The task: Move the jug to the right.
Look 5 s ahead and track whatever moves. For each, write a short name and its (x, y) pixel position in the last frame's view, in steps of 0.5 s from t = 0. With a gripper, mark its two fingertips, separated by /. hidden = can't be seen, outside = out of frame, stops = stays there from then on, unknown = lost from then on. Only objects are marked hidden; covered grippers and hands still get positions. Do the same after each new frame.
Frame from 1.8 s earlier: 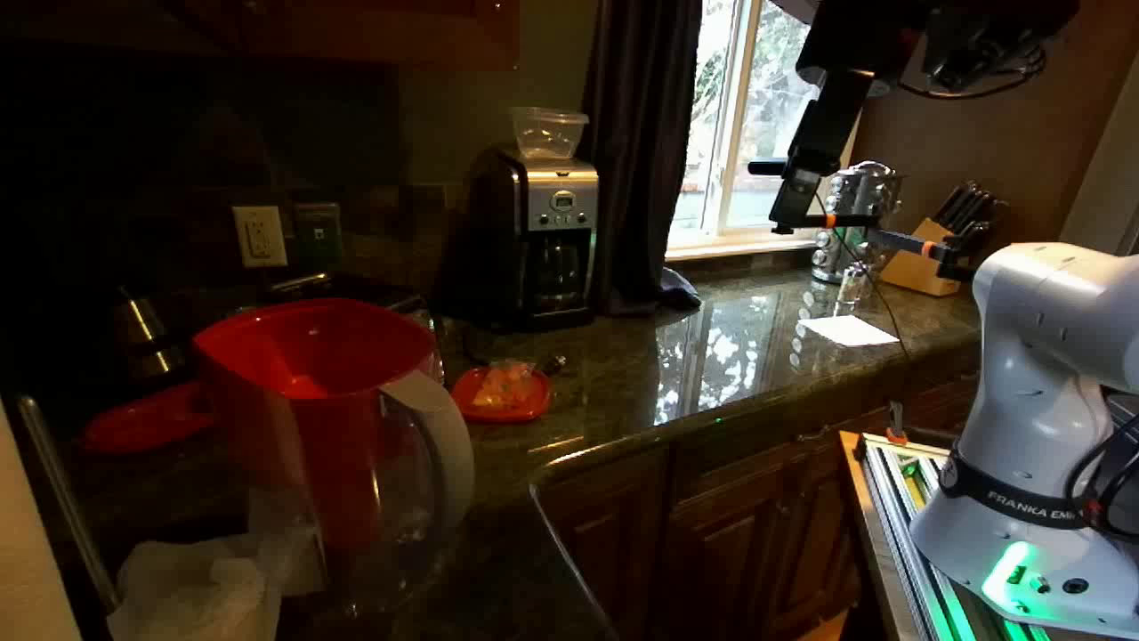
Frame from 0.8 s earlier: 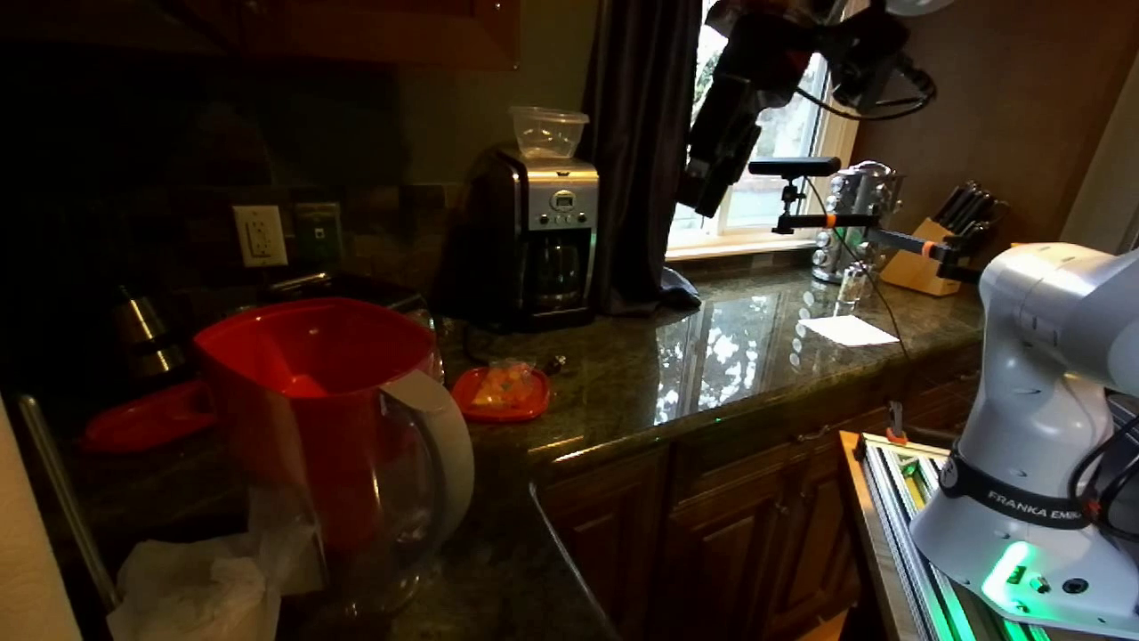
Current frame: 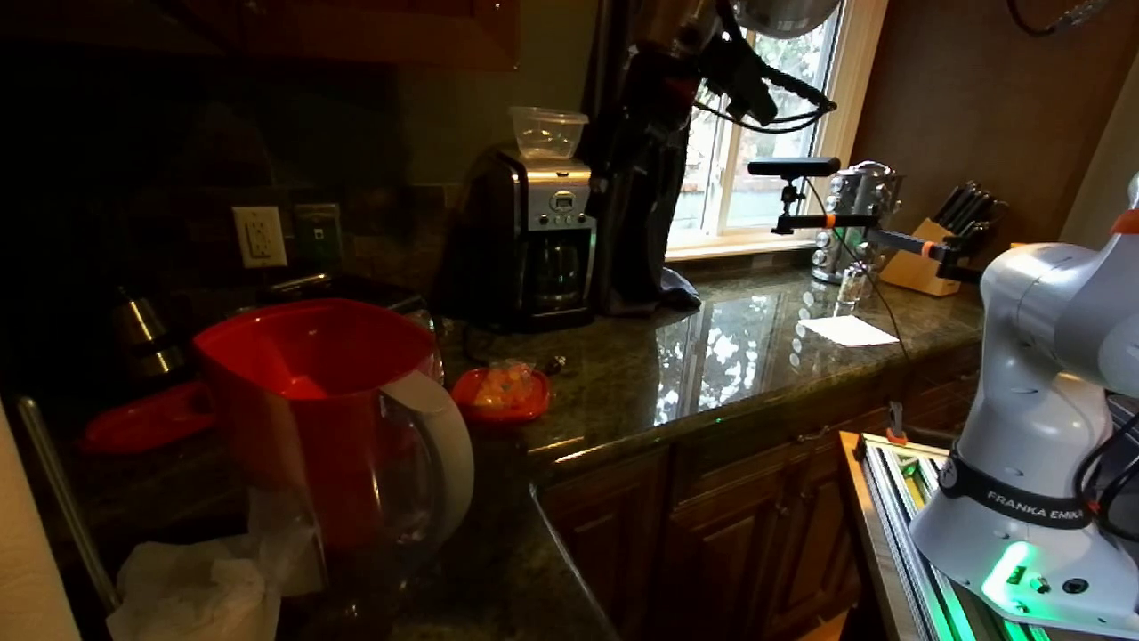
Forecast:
gripper: (634, 230)/(596, 220) (619, 248)/(562, 249) (612, 250)/(541, 243) (585, 258)/(498, 248) (548, 283)/(445, 274) (489, 332)/(384, 325) (479, 343)/(371, 338) (473, 380)/(360, 381) (463, 399)/(365, 402) (435, 407)/(402, 408) (426, 409)/(417, 410)

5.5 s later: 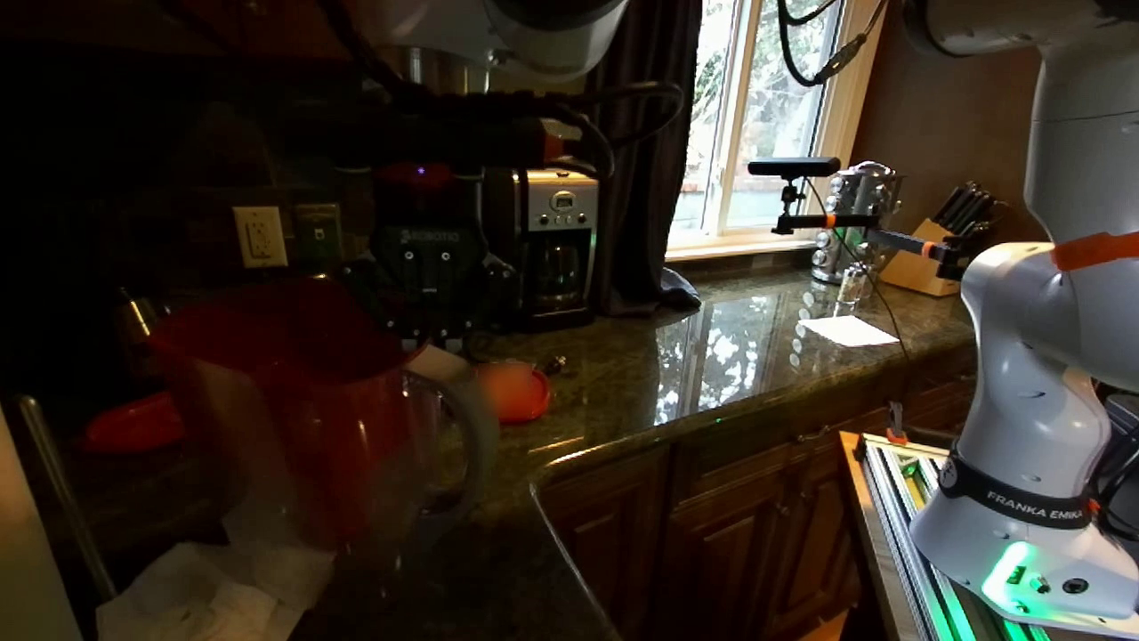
red and clear water jug: (322, 424) (357, 429) (402, 414) (464, 367) (512, 331) (532, 292) (534, 248) (517, 233) (500, 217) (496, 237) (474, 239)
gripper: (440, 380)/(431, 380) (470, 384)/(460, 384) (510, 384)/(501, 384) (561, 331)/(554, 330) (571, 310)/(564, 309) (590, 250)/(585, 249) (588, 213)/(584, 212) (589, 209)/(585, 208) (552, 190)/(548, 189) (549, 207)/(545, 206) (524, 231)/(520, 230)

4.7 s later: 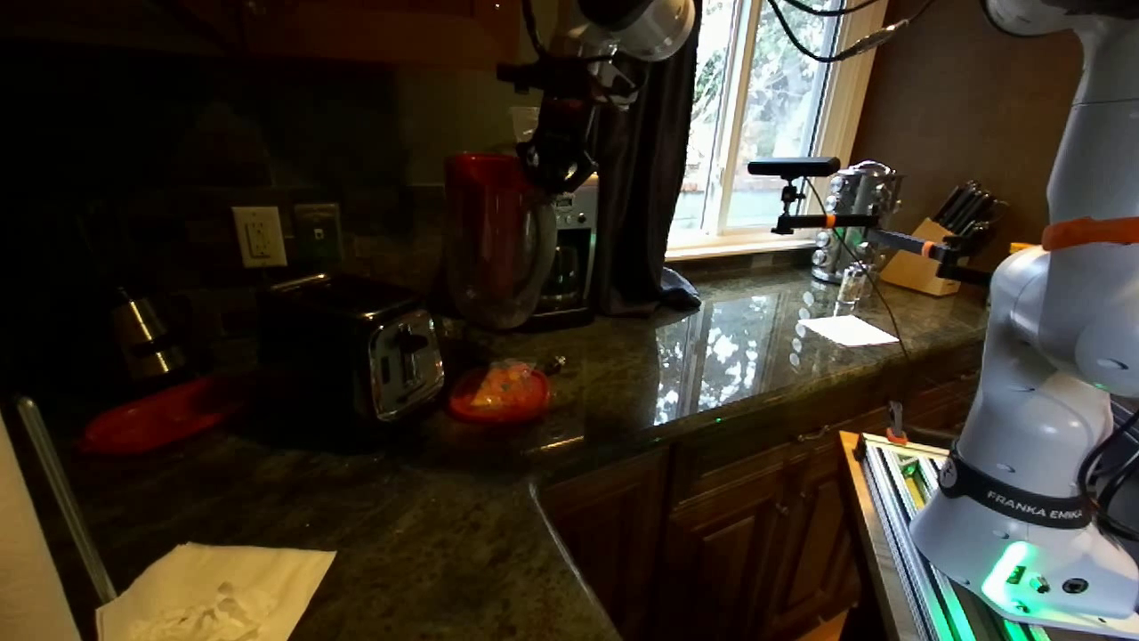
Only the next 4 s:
red and clear water jug: (496, 240) (463, 239) (436, 245) (426, 261) (423, 281) (416, 281) (417, 286) stops
gripper: (546, 218)/(541, 216) (508, 226)/(504, 225) (477, 221)/(473, 220) (471, 228)/(467, 227) (466, 264)/(463, 263) (459, 259)/(456, 258) (460, 266)/(457, 265) (461, 258)/(447, 253) (474, 198)/(431, 184)

